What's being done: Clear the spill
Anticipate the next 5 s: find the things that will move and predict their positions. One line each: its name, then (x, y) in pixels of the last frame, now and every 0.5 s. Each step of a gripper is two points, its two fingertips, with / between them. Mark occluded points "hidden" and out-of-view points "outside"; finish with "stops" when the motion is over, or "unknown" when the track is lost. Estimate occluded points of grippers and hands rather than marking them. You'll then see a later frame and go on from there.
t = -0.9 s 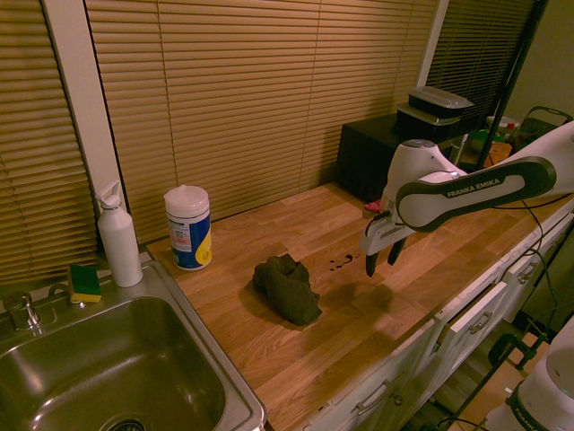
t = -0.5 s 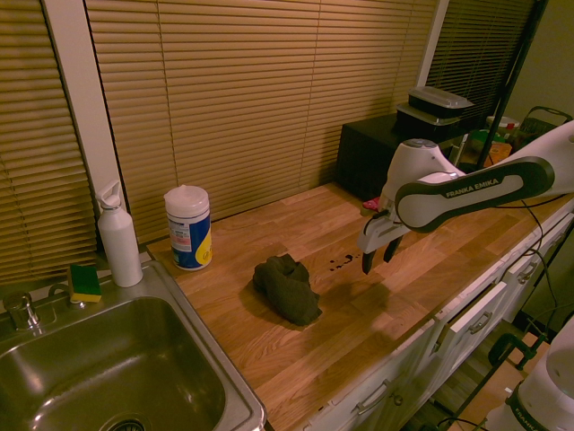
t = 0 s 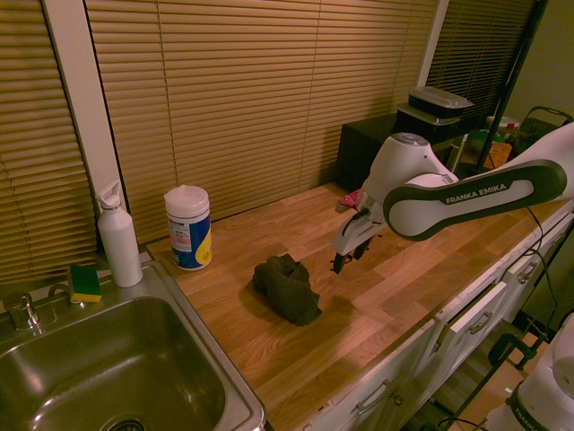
dark green cloth: (287, 289) (287, 289) (287, 289) (287, 289) (288, 290) (290, 289) (293, 285) (308, 273) (330, 263) (349, 256) (356, 255)
gripper: (357, 255)/(338, 268) (316, 259)/(297, 276) (292, 272)/(273, 292) (285, 277)/(263, 297) (284, 278)/(266, 294) (282, 279)/(273, 285) (288, 272)/(285, 274) (303, 261)/(300, 263) (332, 252)/(329, 253) (359, 242)/(357, 243) (374, 237)/(371, 237)

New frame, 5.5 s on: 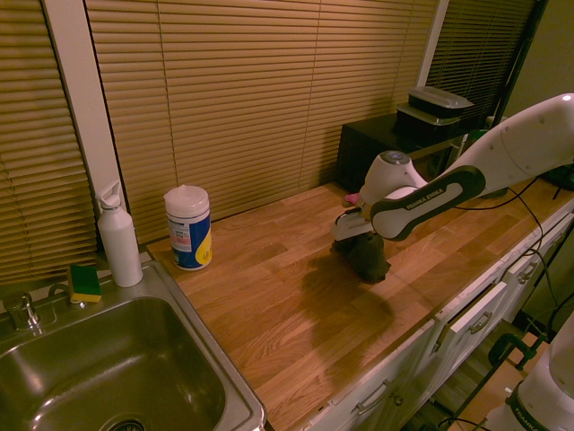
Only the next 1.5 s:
dark green cloth: (362, 253) (338, 268) (314, 282) (295, 294)
gripper: (356, 246)/(353, 247) (327, 269)/(324, 271) (297, 282)/(294, 283) (282, 286)/(279, 287)

